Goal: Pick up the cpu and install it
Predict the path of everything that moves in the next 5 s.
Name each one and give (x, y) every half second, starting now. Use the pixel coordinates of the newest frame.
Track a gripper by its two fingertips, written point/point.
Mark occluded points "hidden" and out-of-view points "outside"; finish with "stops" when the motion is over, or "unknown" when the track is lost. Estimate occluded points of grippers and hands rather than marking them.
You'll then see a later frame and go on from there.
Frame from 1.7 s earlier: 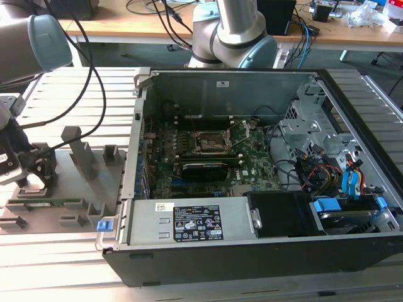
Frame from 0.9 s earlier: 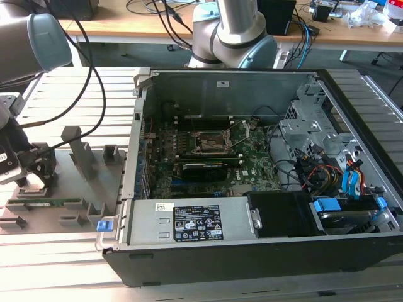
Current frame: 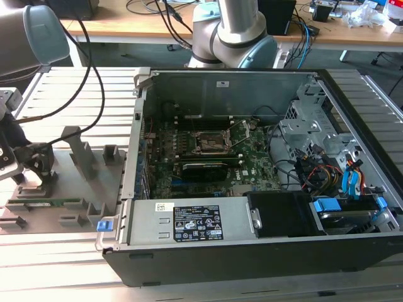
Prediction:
silver square CPU: (31, 179) (29, 176) (26, 172) (23, 170) (21, 167) (19, 165) (17, 162) (15, 160) (12, 155) (8, 151) (6, 147)
gripper: (46, 183)/(23, 184) (44, 181)/(21, 182) (42, 179)/(20, 180) (40, 176)/(17, 177) (38, 173)/(14, 174) (36, 171)/(12, 172) (34, 168)/(10, 169) (33, 166)/(8, 167) (29, 162)/(4, 163) (26, 157)/(0, 158) (22, 153)/outside

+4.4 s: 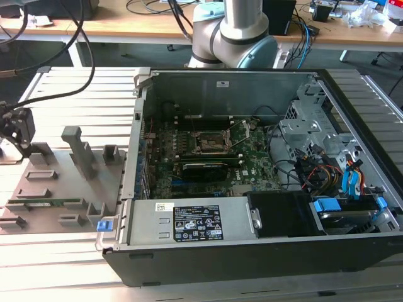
silver square CPU: (9, 152) (7, 148) (4, 145) (2, 141) (0, 138) hidden hidden hidden hidden hidden hidden
gripper: (27, 158)/(1, 159) (23, 154)/outside (20, 150)/outside (18, 147)/outside (16, 144)/outside (13, 141)/outside (10, 136)/outside (8, 133)/outside (4, 129)/outside (1, 123)/outside outside

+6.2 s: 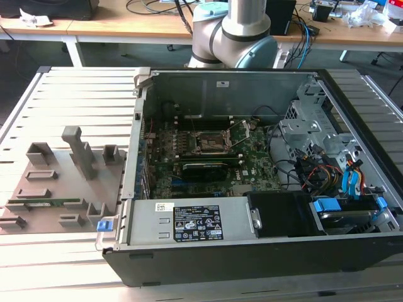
silver square CPU: hidden hidden hidden hidden (16, 91) (43, 96) (63, 97) (72, 98) (88, 98) (102, 98) (116, 98)
gripper: outside outside outside (12, 94)/outside (33, 95)/(0, 95) (60, 104)/(30, 105) (80, 105)/(50, 106) (90, 105)/(61, 106) (107, 105)/(78, 106) (122, 105)/(93, 106) (136, 105)/(107, 106)

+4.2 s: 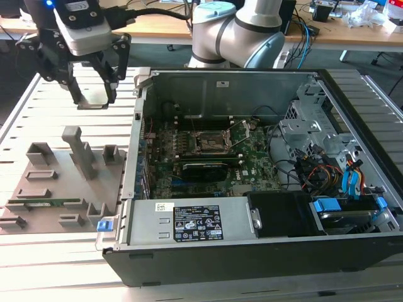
silver square CPU: (94, 98) (108, 98) (121, 98) (135, 98) (146, 98) (158, 98) (170, 98) (184, 98) (203, 97) (213, 97) (223, 97)
gripper: (110, 105)/(81, 106) (127, 105)/(99, 106) (142, 105)/(113, 106) (151, 105)/(123, 106) (162, 105)/(134, 106) (175, 105)/(147, 106) (186, 105)/(159, 105) (197, 104)/(170, 105) (213, 104)/(186, 104) (222, 104)/(196, 104) (234, 103)/(208, 104)

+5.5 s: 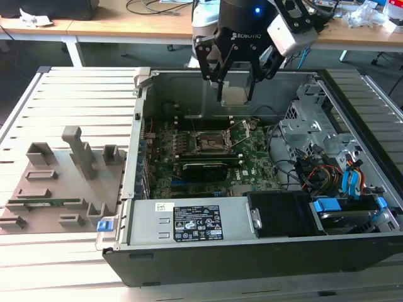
silver square CPU: (234, 96) (236, 97) (235, 100) (233, 105) (231, 111) (228, 114) (226, 117) stops
gripper: (244, 103)/(218, 103) (246, 103)/(221, 103) (245, 107)/(220, 107) (243, 112)/(219, 112) (241, 118)/(217, 118) (238, 120)/(215, 120) (234, 121)/(213, 122) (233, 126)/(213, 126) stops

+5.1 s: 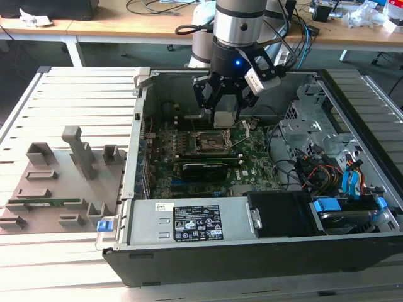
gripper: (233, 125)/(212, 125) (233, 125)/(212, 125) (233, 125)/(212, 125) (233, 126)/(212, 125) (232, 128)/(212, 125) (232, 129)/(211, 125) (232, 130)/(211, 126) (231, 131)/(211, 126) (230, 132)/(211, 126) stops

